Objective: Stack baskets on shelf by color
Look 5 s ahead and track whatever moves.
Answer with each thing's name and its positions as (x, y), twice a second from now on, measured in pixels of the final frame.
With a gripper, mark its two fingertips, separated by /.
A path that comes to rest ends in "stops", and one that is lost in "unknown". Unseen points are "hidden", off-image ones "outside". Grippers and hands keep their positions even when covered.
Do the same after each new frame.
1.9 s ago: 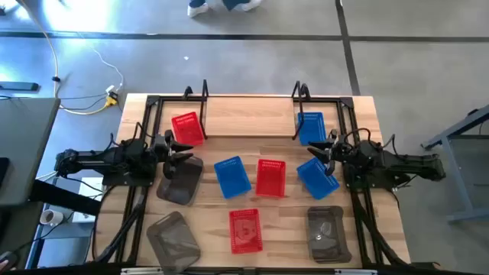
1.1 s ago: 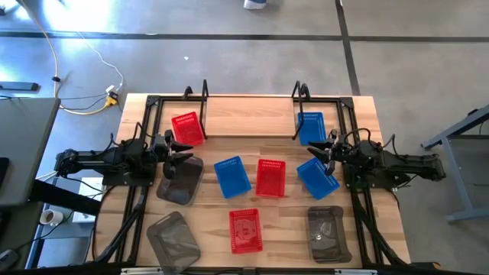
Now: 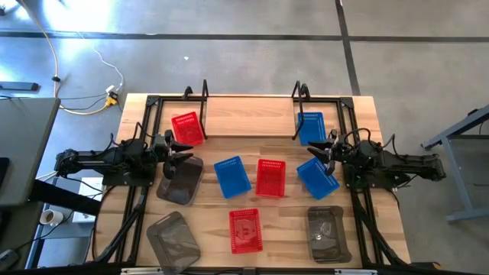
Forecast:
robot's right gripper: (307, 148)/(308, 143) (307, 148)/(308, 143) (307, 148)/(308, 143) (307, 148)/(308, 143) (308, 147)/(308, 143) (315, 132)/(315, 129) (327, 120)/(327, 118) (304, 127)/(306, 124) (283, 148)/(284, 144) (277, 178)/(277, 172) (274, 194)/(274, 188)

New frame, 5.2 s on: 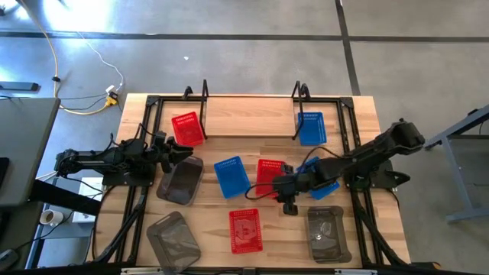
red plastic basket: (270, 178) (270, 178) (270, 179) (269, 173) (270, 155) (274, 134) (279, 118) (280, 118) (281, 116) stops
robot's right gripper: (273, 198)/(272, 193) (271, 201)/(270, 196) (272, 199)/(272, 199) (273, 196)/(273, 196) (275, 180)/(275, 180) (277, 150)/(277, 150) (281, 138)/(281, 138) (283, 135)/(283, 135) (284, 132)/(284, 132) stops

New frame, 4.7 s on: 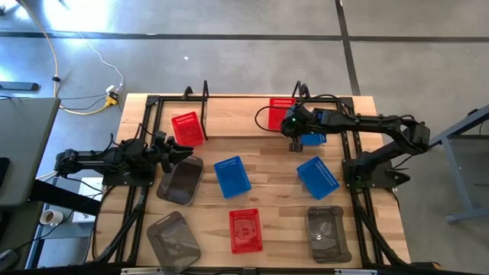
robot's left gripper: (193, 149)/(193, 153) (193, 149)/(193, 153) (193, 149)/(193, 153) (193, 149)/(193, 153) (193, 149)/(193, 153) (193, 150)/(193, 153) (190, 143)/(188, 147) (183, 131)/(181, 137) (200, 130)/(201, 137) (216, 148)/(217, 155) (218, 164)/(219, 170)
robot's right gripper: (285, 130)/(285, 130) (285, 130)/(285, 130) (285, 130)/(285, 130) (285, 130)/(285, 128) (285, 130)/(285, 128) (283, 131)/(283, 129) (280, 134)/(280, 131) (274, 129)/(275, 127) (276, 125)/(277, 123) (276, 125)/(278, 123) (275, 131)/(277, 128)

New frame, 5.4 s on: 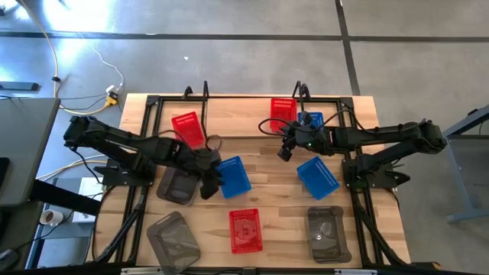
blue plastic basket: (232, 177) (232, 177) (232, 177) (233, 178) (235, 179) (235, 169) (229, 136) (225, 117) stops
robot's left gripper: (223, 178)/(224, 185) (230, 186)/(232, 193) (235, 190)/(236, 197) (233, 192)/(235, 198) (235, 195)/(235, 195) (231, 184)/(231, 184) (224, 152)/(224, 152) (221, 132)/(221, 132) (221, 133)/(221, 133) (219, 131)/(219, 131) (217, 130)/(217, 130)

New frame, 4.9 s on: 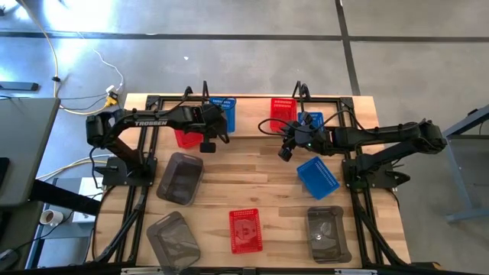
robot's left gripper: (217, 130)/(217, 131) (218, 129)/(218, 129) (218, 131)/(218, 131) (218, 129)/(218, 133) (219, 129)/(219, 134) (218, 133)/(218, 138) (218, 134)/(218, 139) (219, 145)/(220, 150) (218, 162)/(220, 166) (217, 167)/(219, 171) (217, 167)/(219, 171)
robot's right gripper: (277, 132)/(278, 129) (277, 131)/(278, 129) (277, 131)/(278, 129) (277, 131)/(278, 129) (276, 131)/(278, 129) (273, 149)/(274, 147) (273, 169)/(274, 167) (281, 199)/(281, 196) (305, 220)/(304, 216) (329, 239)/(328, 236) (338, 259)/(334, 249)

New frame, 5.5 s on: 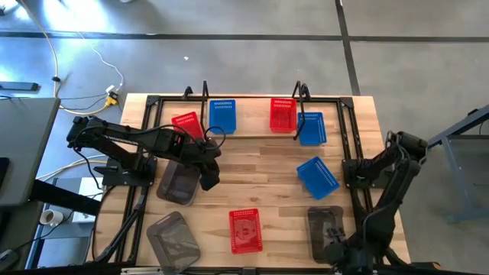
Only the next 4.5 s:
translucent gray basket: (328, 234) (328, 234) (327, 233) (312, 234) (293, 227) (273, 200) (264, 164) (260, 131) (257, 110) (254, 113)
robot's left gripper: (217, 167)/(219, 171) (217, 167)/(219, 171) (217, 167)/(219, 171) (217, 167)/(219, 171) (217, 165)/(219, 170) (218, 163)/(220, 167) (210, 146)/(212, 151) (203, 130)/(206, 134) (200, 124)/(203, 128) (200, 124)/(203, 128)
robot's right gripper: (337, 271)/(333, 262) (335, 270)/(332, 261) (335, 264)/(335, 264) (327, 266)/(327, 266) (308, 254)/(308, 254) (284, 225)/(284, 225) (271, 190)/(271, 190) (263, 156)/(263, 156) (258, 133)/(258, 133) (256, 136)/(256, 136)

